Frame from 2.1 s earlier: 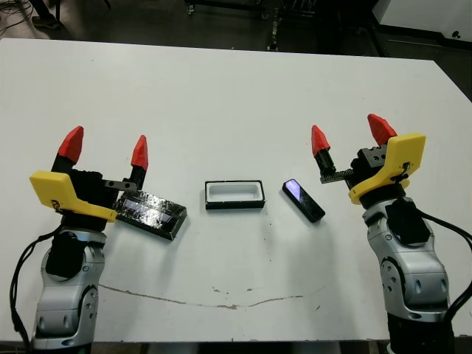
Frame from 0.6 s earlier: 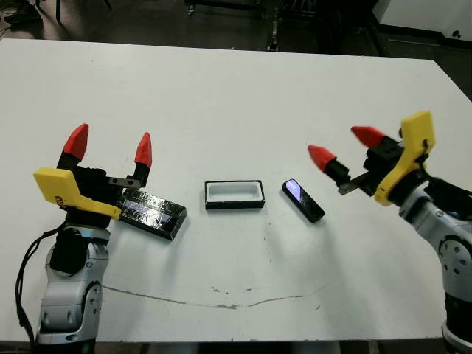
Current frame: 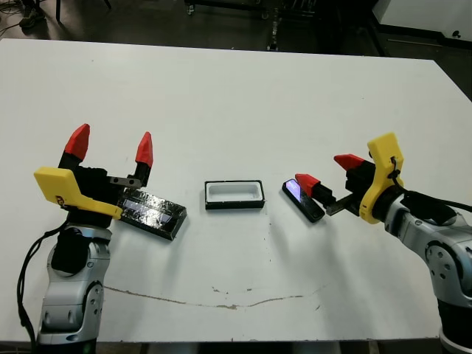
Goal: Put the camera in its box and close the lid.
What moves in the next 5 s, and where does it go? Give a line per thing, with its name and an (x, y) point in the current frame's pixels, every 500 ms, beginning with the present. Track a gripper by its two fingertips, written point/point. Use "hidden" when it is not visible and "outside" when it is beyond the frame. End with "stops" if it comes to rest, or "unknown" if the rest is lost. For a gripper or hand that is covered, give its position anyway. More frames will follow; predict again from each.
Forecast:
small black camera: (303, 201) (303, 201) (303, 201) (303, 201) (303, 201) (304, 200) (305, 200) (327, 135) (305, 115) (271, 111) (251, 141)
right gripper: (296, 175)/(334, 158) (294, 187)/(332, 168) (290, 198)/(326, 175) (288, 203)/(321, 180) (293, 206)/(321, 185) (296, 207)/(318, 191) (299, 208)/(316, 198) (321, 145)/(338, 135) (303, 126)/(315, 112) (275, 123)/(279, 103) (257, 151)/(257, 131)

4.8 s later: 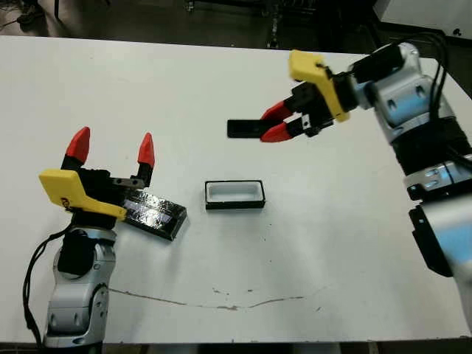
small black camera: (254, 129) (245, 159) (243, 176) (242, 183) (237, 187) (235, 188) (234, 189) stops
right gripper: (260, 140)/(261, 119) (252, 168)/(251, 148) (251, 185)/(247, 167) (250, 192)/(246, 174) (245, 194)/(241, 177) (241, 196)/(238, 178) (241, 197)/(237, 180) (240, 198)/(236, 180) (239, 198)/(235, 178) (241, 201)/(232, 167) (243, 180)/(237, 138)

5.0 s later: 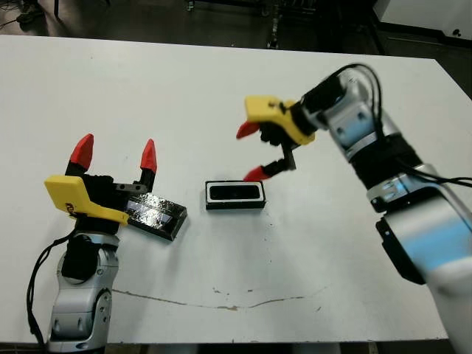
left gripper: (91, 134)/(151, 139) (87, 128)/(147, 139) (104, 127)/(140, 156) (122, 126)/(132, 173) (140, 130)/(125, 190) (163, 163)/(138, 214) (168, 189)/(143, 235) (164, 195)/(141, 239) (163, 193)/(140, 237) (156, 192)/(136, 233) (147, 190)/(132, 229)
right gripper: (243, 180)/(237, 138) (254, 114)/(274, 67) (286, 123)/(301, 92) (317, 131)/(329, 117) (342, 140)/(348, 138) (340, 147)/(344, 145) (339, 149)/(342, 147) (337, 150)/(340, 148) (334, 155)/(338, 152) (332, 157)/(336, 155) (331, 158)/(335, 156)

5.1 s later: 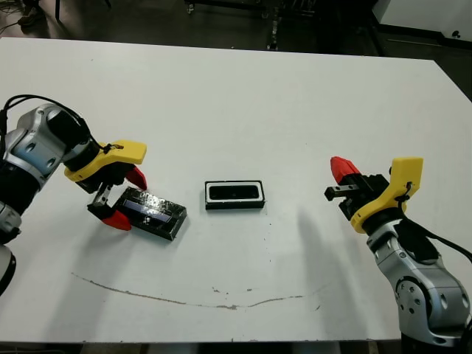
glossy black box lid: (149, 213) (162, 203) (169, 195) (166, 158) (176, 149) (186, 163) (193, 179) (200, 186) (206, 188) (215, 189) (222, 189)
left gripper: (145, 190)/(131, 229) (143, 188)/(138, 220) (148, 185)/(145, 216) (141, 155)/(146, 184) (148, 149)/(161, 179) (159, 163)/(171, 191) (166, 179)/(177, 206) (174, 184)/(182, 211) (181, 183)/(186, 212) (192, 182)/(194, 212) (199, 181)/(202, 212)
right gripper: (331, 159)/(335, 156) (330, 160)/(334, 158) (328, 161)/(332, 158) (326, 162)/(330, 160) (324, 163)/(327, 161) stops

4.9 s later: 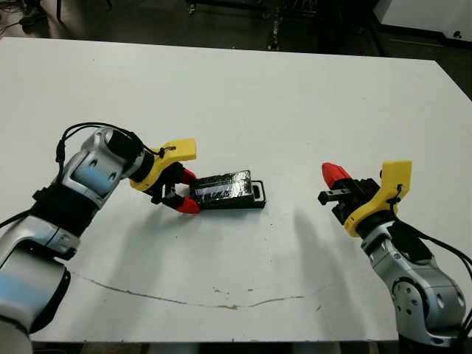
glossy black box lid: (221, 190) (227, 189) (232, 190) (233, 190) (235, 190) (238, 190) (239, 191) (240, 192) (240, 192) (235, 192) (235, 192)
left gripper: (198, 181)/(201, 212) (203, 181)/(206, 211) (207, 180)/(210, 210) (208, 180)/(212, 210) (211, 180)/(214, 211) (215, 180)/(217, 211) (217, 180)/(217, 211) (218, 181)/(218, 211) (218, 181)/(217, 211) (244, 176)/(234, 223) (253, 167)/(244, 212)

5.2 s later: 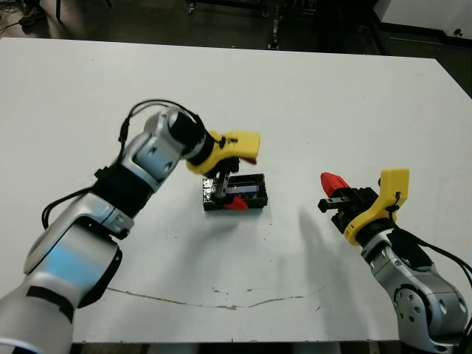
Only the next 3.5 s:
left gripper: (257, 163)/(248, 208) (257, 121)/(264, 167) (248, 121)/(265, 151) (243, 154)/(254, 166) (243, 174)/(248, 178) (241, 178)/(245, 181) (215, 147)/(218, 150) (179, 107)/(183, 109)
right gripper: (321, 174)/(324, 172) (321, 175)/(325, 172) (321, 175)/(325, 173) (320, 175)/(324, 173) (320, 175)/(324, 173) (320, 175)/(324, 173) (326, 167)/(330, 164) (336, 154)/(339, 152)

